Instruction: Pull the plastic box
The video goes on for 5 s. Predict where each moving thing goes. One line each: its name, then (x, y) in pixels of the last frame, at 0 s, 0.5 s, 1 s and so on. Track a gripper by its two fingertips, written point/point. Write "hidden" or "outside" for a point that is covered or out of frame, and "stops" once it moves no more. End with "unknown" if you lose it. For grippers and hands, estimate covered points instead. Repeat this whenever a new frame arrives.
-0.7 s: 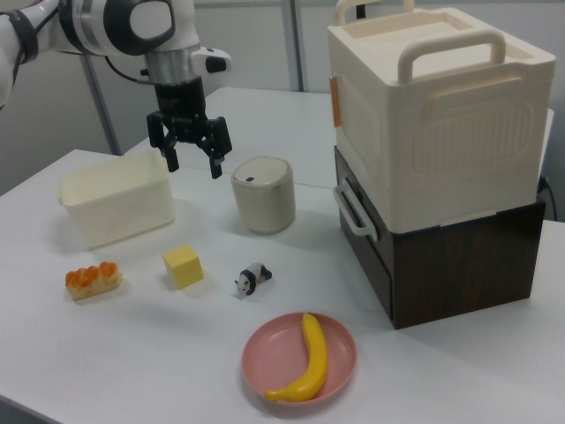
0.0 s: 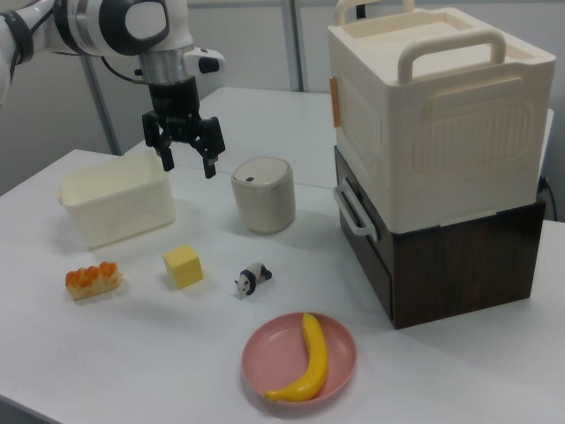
white plastic box: (118, 198) (118, 198) (118, 198) (118, 198) (118, 198) (118, 198) (118, 198) (118, 198) (118, 198) (121, 203) (126, 210)
gripper: (210, 177)/(172, 171) (211, 177)/(173, 171) (214, 178)/(176, 172) (215, 178)/(175, 173) (205, 174)/(166, 169) (176, 156)/(136, 156) (146, 154)/(107, 161) (138, 176)/(101, 186) (138, 189)/(104, 203) (146, 207)/(111, 221) (155, 210)/(117, 222)

